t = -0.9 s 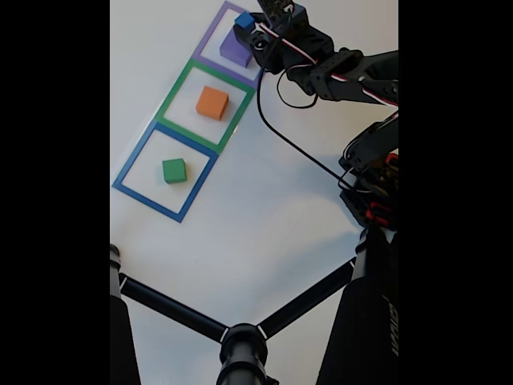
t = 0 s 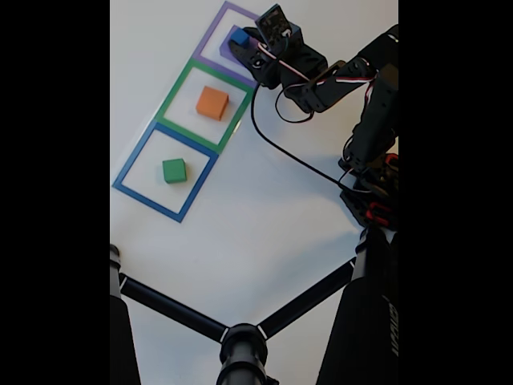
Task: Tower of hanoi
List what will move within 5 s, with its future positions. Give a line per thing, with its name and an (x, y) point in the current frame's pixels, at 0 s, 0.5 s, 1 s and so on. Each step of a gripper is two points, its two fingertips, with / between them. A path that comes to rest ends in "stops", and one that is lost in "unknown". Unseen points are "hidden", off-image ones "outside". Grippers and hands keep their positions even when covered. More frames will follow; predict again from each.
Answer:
black robot gripper: (244, 29)/(229, 43) (257, 29)/(244, 42) (270, 30)/(260, 42) (279, 37)/(271, 48) (270, 68)/(265, 80) (259, 99)/(258, 113) (241, 123)/(238, 154) (202, 129)/(199, 190) (193, 130)/(193, 193) (185, 137)/(185, 195) (177, 145)/(177, 197)

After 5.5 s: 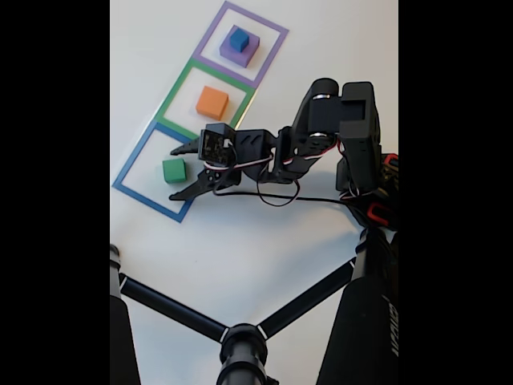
green cube: (174, 171) (174, 169) (175, 168) (172, 154) (206, 112) (251, 79) (257, 70) (248, 71) (229, 79) (211, 87) (208, 92)
black robot gripper: (170, 153)/(169, 198) (170, 154)/(168, 190) (170, 155)/(168, 181) (168, 141)/(164, 167) (205, 97)/(197, 128) (252, 64)/(240, 97) (260, 55)/(245, 85) (251, 57)/(236, 84) (233, 65)/(218, 90) (214, 74)/(200, 97) (210, 79)/(196, 102)

